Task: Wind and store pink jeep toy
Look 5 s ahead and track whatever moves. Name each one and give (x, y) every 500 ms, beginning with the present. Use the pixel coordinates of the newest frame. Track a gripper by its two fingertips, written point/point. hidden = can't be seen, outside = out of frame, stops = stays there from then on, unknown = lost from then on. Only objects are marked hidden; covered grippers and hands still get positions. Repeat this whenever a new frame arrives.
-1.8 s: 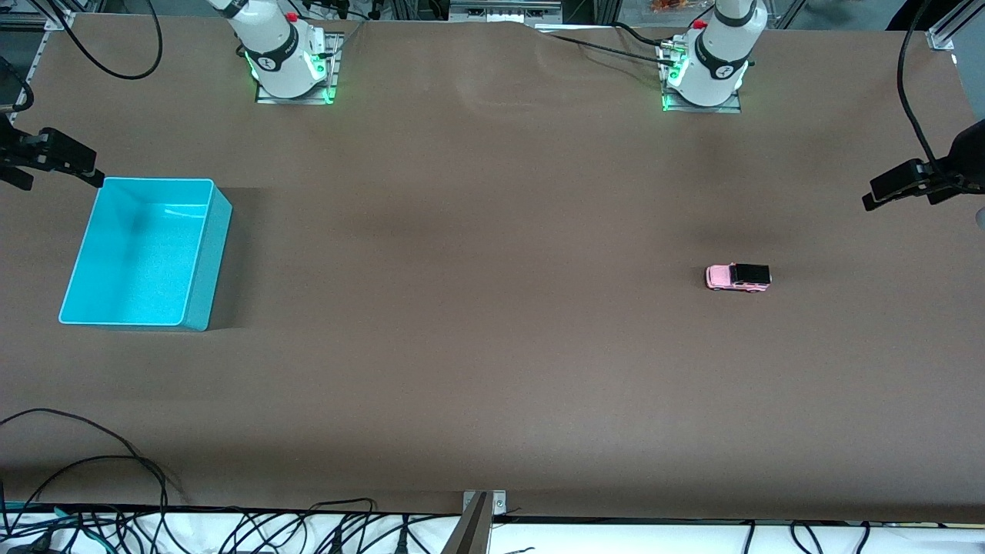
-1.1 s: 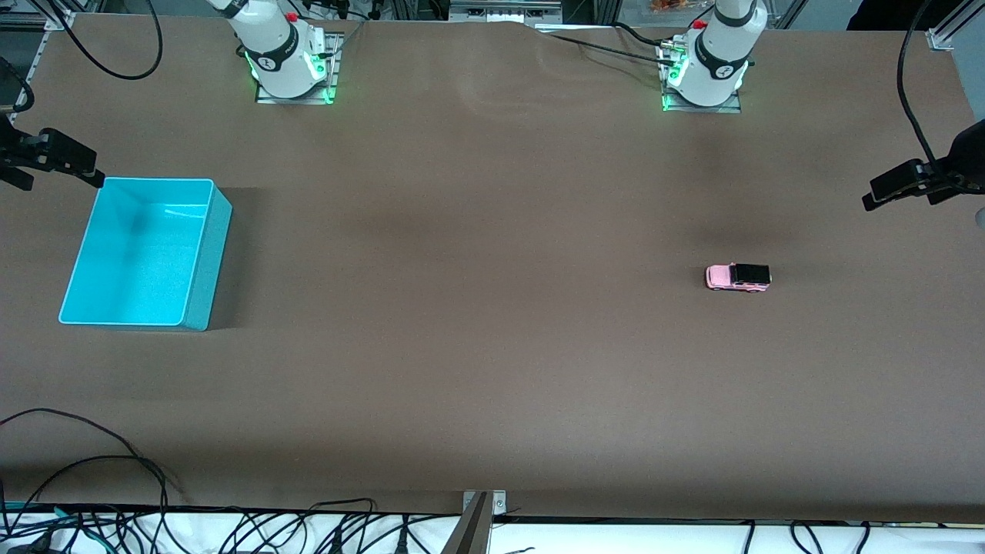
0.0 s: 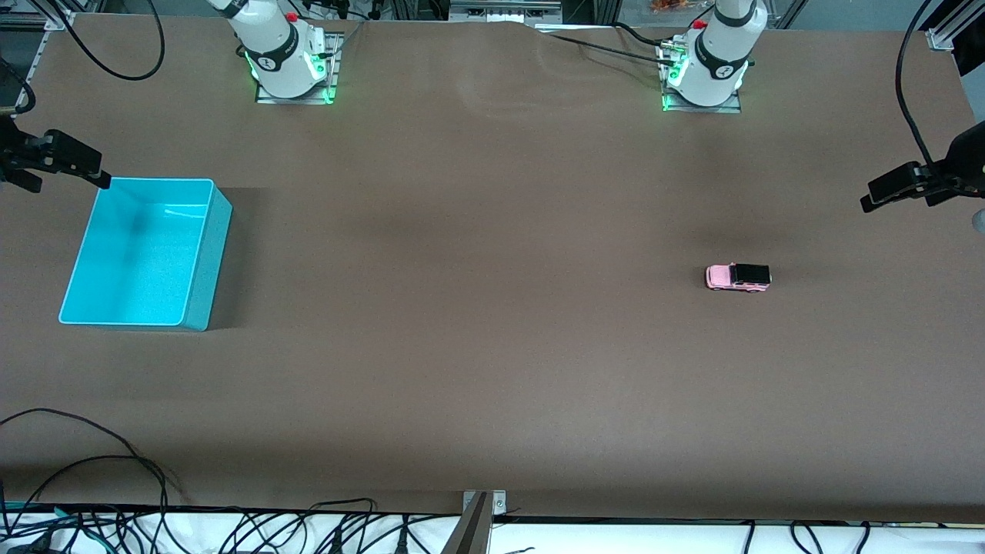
pink toy jeep: (739, 277) (739, 277) (739, 277) (739, 277) (739, 277) (739, 277) (739, 277) (739, 277) (739, 279) (717, 283) (682, 283)
robot's left gripper: (866, 205)/(925, 200) (857, 215)/(913, 206) (837, 248)/(873, 209) (812, 280)/(822, 232) (786, 288)/(785, 245) (771, 291)/(767, 250) (753, 296)/(751, 256) (749, 294)/(746, 257) (746, 287)/(744, 267) (737, 299)/(733, 277) (683, 289)/(680, 269)

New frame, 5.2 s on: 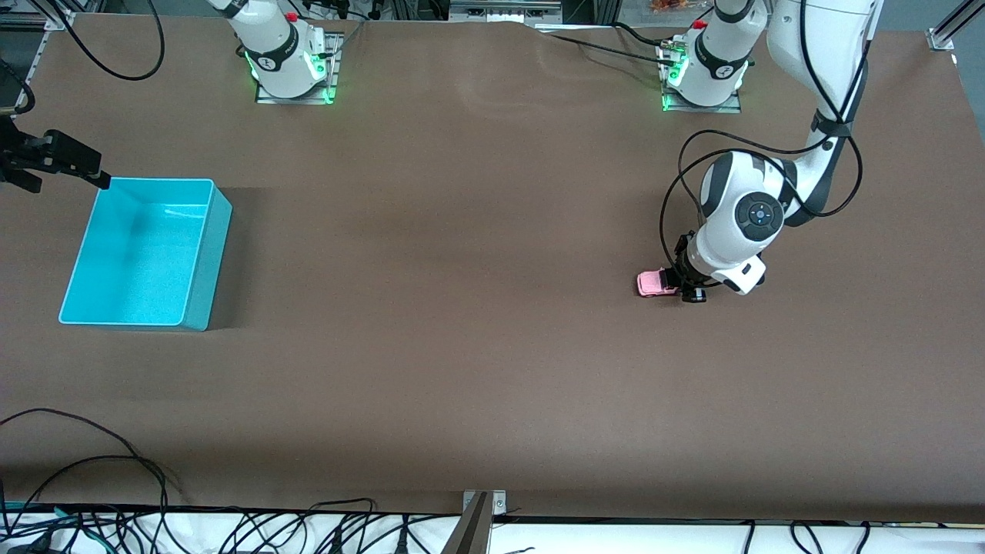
pink toy jeep: (670, 282) (665, 285) (679, 285) (707, 286) (738, 286) (756, 286) (722, 286) (661, 286) (581, 284) (475, 281) (368, 278)
robot's left gripper: (677, 292)/(674, 271) (673, 294)/(670, 274) (686, 295)/(684, 274) (713, 297)/(711, 276) (749, 298)/(747, 278) (779, 308)/(774, 276) (848, 316)/(847, 270) (893, 297)/(913, 254) (904, 274)/(956, 256) (873, 255)/(933, 251) (861, 247)/(925, 244)

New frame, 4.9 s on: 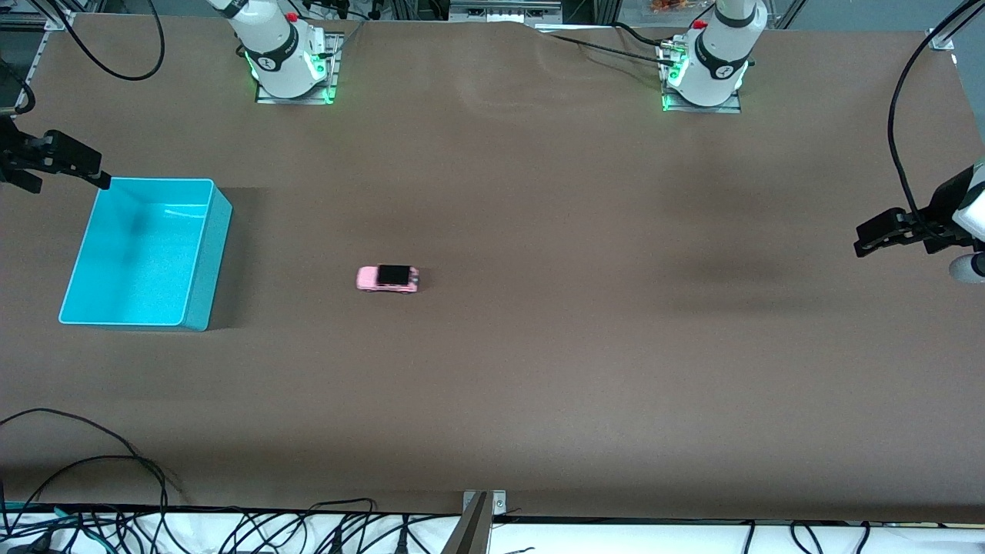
pink toy jeep: (388, 279) (297, 275) (246, 272) stops
robot's right gripper: (42, 187)/(105, 183) (42, 187)/(105, 183) (42, 187)/(106, 183) (42, 187)/(106, 183) (45, 188)/(108, 184) (47, 191)/(111, 186) (44, 192)/(106, 191) (56, 200)/(116, 199) (73, 208)/(130, 208) (111, 230)/(163, 229) (157, 246)/(205, 244)

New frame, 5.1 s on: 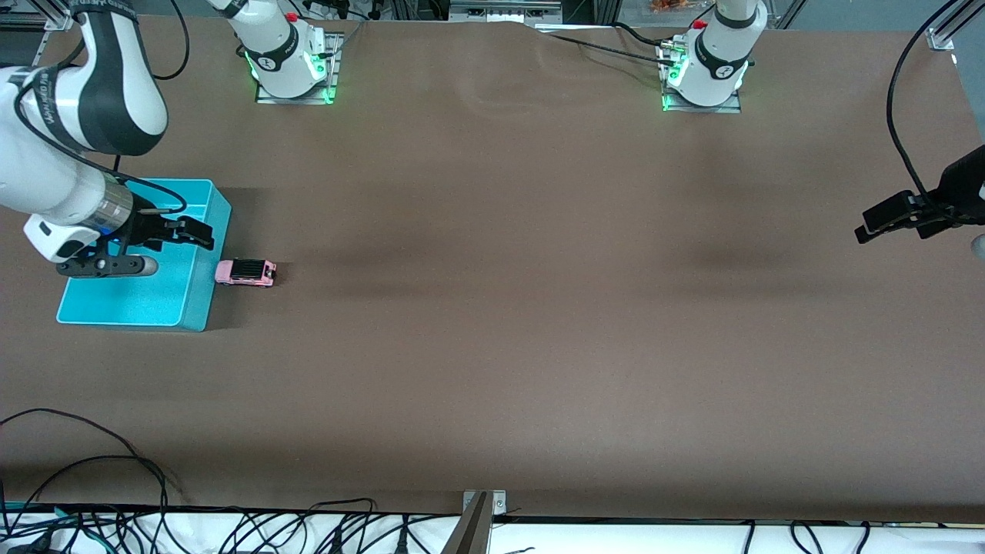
pink toy jeep: (246, 272) (246, 272) (246, 272) (246, 272) (246, 272) (246, 272) (244, 271) (243, 272) (242, 275) (229, 272) (196, 264)
robot's right gripper: (162, 247)/(209, 245) (186, 251)/(230, 250) (204, 247)/(245, 251) (220, 245)/(250, 268) (235, 240)/(248, 275) (248, 245)/(252, 282) (251, 258)/(252, 278) (249, 261)/(249, 280) (253, 259)/(255, 280) (241, 258)/(248, 278) (191, 247)/(206, 262)

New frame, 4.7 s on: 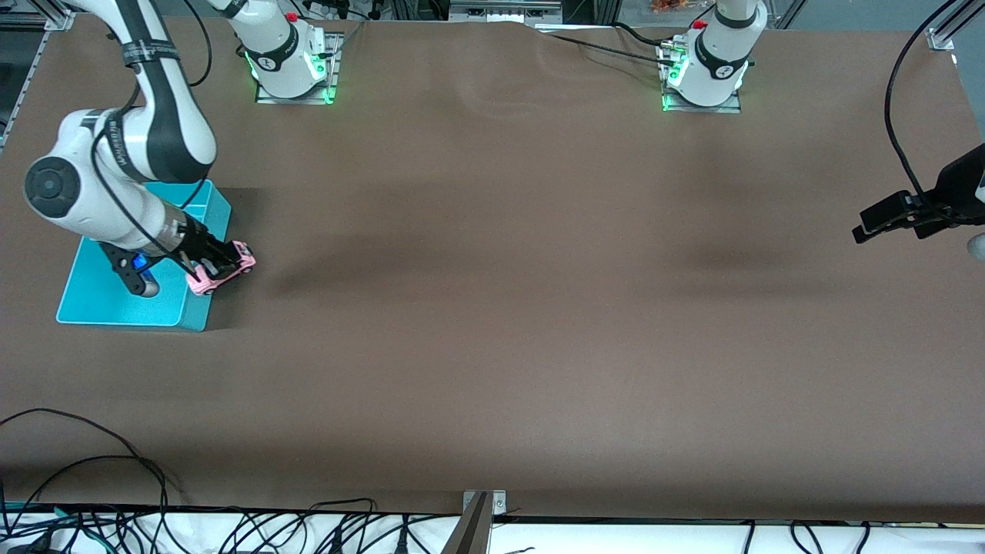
pink toy jeep: (220, 268) (176, 260) (147, 248) (146, 237) (152, 237) stops
robot's right gripper: (222, 250)/(234, 267) (163, 243)/(180, 256) (136, 228)/(157, 237) (138, 218)/(157, 227) (145, 219)/(164, 228) (143, 224)/(177, 237) (114, 222)/(154, 236) (81, 204)/(125, 219) (46, 169)/(96, 184) (42, 143)/(98, 150) (51, 145)/(111, 149)

